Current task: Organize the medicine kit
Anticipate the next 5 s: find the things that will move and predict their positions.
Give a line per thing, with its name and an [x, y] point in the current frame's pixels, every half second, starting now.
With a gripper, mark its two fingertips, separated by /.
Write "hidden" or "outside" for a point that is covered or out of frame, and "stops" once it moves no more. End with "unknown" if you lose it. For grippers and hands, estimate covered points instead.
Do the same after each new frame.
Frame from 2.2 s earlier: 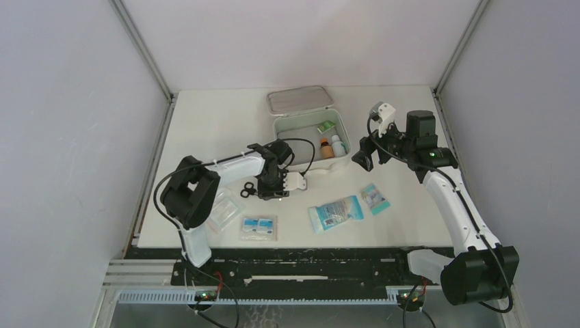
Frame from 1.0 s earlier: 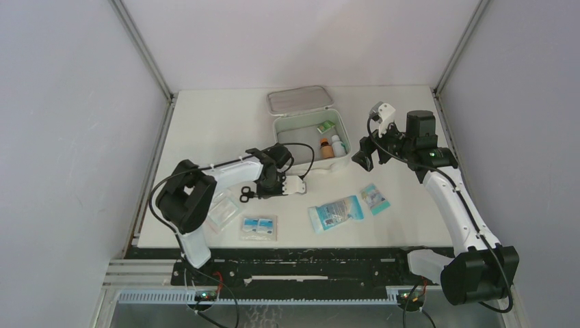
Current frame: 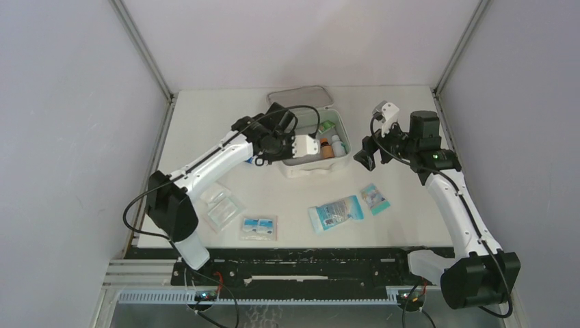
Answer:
black-handled scissors: [270, 159] [292, 129] [294, 134] stops
white gauze packet with blue print: [211, 192] hidden [211, 192] [211, 192] [211, 192] [211, 192] [211, 192] [211, 192] [211, 192] [212, 191] [230, 177]
robot's left gripper: [282, 156]/[282, 158] [303, 124]/[303, 126] [305, 131]/[306, 133] [304, 134]/[304, 136] [302, 133]/[302, 137] [299, 113]/[302, 133] [267, 108]/[279, 132] [229, 162]/[241, 183] [198, 182]/[214, 194] [202, 190]/[210, 195] [211, 183]/[213, 184]
robot's right gripper: [355, 156]/[372, 140] [358, 154]/[377, 139] [362, 153]/[381, 139] [362, 153]/[381, 140] [362, 153]/[381, 140] [362, 153]/[381, 140] [360, 162]/[379, 145] [342, 194]/[354, 173] [335, 198]/[345, 177] [335, 199]/[345, 178] [329, 190]/[338, 170]

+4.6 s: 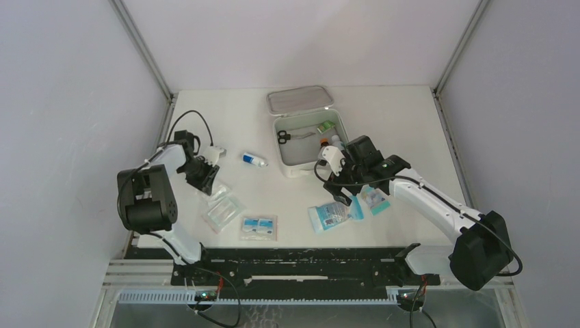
white gauze packet with blue print: [214, 190] [237, 172] [262, 155] [282, 151] [290, 144] [302, 128] hidden hidden hidden hidden hidden
robot's left gripper: [205, 190]/[210, 193] [214, 176]/[216, 177] [255, 157]/[258, 159] [275, 152]/[277, 154] [270, 146]/[281, 157] [238, 132]/[260, 147] [210, 126]/[235, 136] [205, 124]/[230, 134] stops
robot's right gripper: [335, 199]/[345, 178] [318, 179]/[328, 159] [285, 153]/[297, 136] [280, 147]/[288, 141] [287, 142]/[288, 141] [308, 123]/[308, 122] [301, 136]/[301, 134] [294, 148]/[294, 146] [294, 155]/[293, 153] stops

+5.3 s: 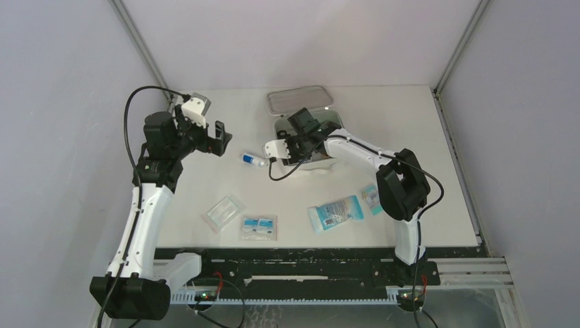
clear packet with white pad: [223, 213] [223, 213] [223, 213] [223, 213] [223, 213] [222, 211] [232, 196] [261, 155] [277, 137] [290, 125] [298, 139]
robot's left gripper: [205, 123]/[230, 134] [207, 125]/[231, 137] [218, 148]/[236, 164] [216, 190]/[228, 207] [215, 200]/[225, 214] [218, 206]/[221, 211] [227, 201]/[227, 201] [259, 147]/[259, 147] [274, 137]/[274, 137] [264, 131]/[279, 140] [239, 120]/[261, 133]
robot's right gripper: [294, 158]/[291, 149] [301, 148]/[302, 134] [329, 159]/[339, 135] [347, 190]/[358, 170] [345, 188]/[355, 170] [344, 190]/[354, 172] [322, 177]/[331, 158] [288, 151]/[301, 136] [282, 140]/[290, 134] [295, 124]/[296, 123] [304, 138]/[304, 138]

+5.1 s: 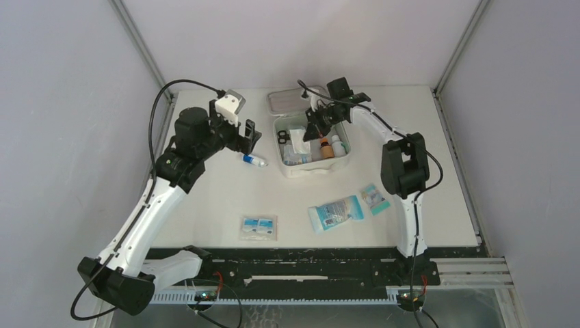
clear packet with white pad: [299, 140] [297, 145] [296, 150] [295, 154] stops
robot's left gripper: [238, 120]/[261, 133] [238, 122]/[260, 135] [238, 122]/[260, 136] [235, 121]/[258, 135] [231, 120]/[255, 134] [223, 118]/[250, 131] [210, 116]/[239, 127] [210, 122]/[237, 132] [223, 129]/[246, 143] [227, 136]/[247, 152] [222, 130]/[243, 146]
robot's right gripper: [304, 140]/[304, 139] [298, 156]/[298, 155] [298, 158]/[301, 155] [296, 152]/[304, 145] [295, 149]/[301, 143] [292, 156]/[297, 150] [290, 157]/[299, 146] [316, 142]/[330, 124] [340, 164]/[355, 147] [354, 195]/[368, 177] [352, 216]/[358, 195]

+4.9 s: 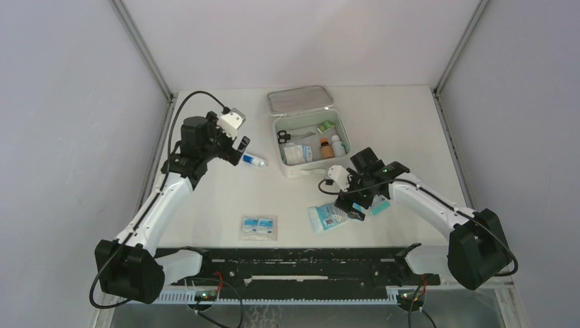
small white bottle with blue label: [254, 160] [254, 160] [254, 160] [254, 160] [254, 160] [254, 160] [255, 162] [256, 162] [259, 147] [297, 121] [307, 135]
robot's left gripper: [223, 131]/[244, 147] [222, 132]/[243, 149] [222, 133]/[244, 150] [223, 132]/[244, 149] [233, 144]/[247, 165] [246, 143]/[249, 166] [252, 153]/[250, 167] [252, 161]/[252, 166] [255, 147]/[257, 151] [295, 127]/[299, 128] [317, 142]/[321, 141]
robot's right gripper: [351, 215]/[358, 194] [361, 206]/[371, 186] [366, 207]/[380, 189] [368, 207]/[379, 194] [366, 207]/[378, 192] [360, 196]/[373, 181] [360, 197]/[373, 183] [359, 196]/[373, 182] [358, 186]/[372, 173] [363, 173]/[381, 162] [367, 172]/[385, 163]

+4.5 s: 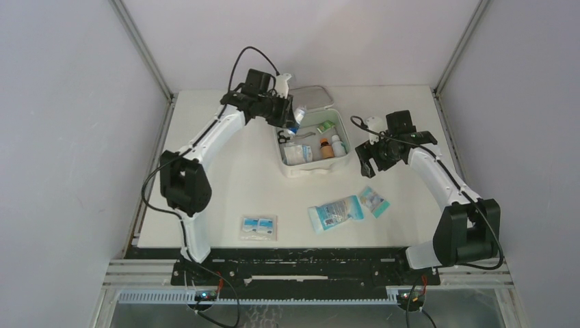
small white bottle with blue label: [296, 121] [307, 134] [316, 147] [315, 149] stops
robot's left gripper: [293, 126]/[297, 127] [317, 142]/[321, 141] [315, 152]/[319, 150] [314, 155]/[320, 152] [310, 159]/[322, 153] [307, 151]/[324, 147] [284, 141]/[299, 152] [252, 175]/[262, 198] [251, 201]/[256, 221] [252, 211]/[255, 225] [255, 219]/[255, 221]

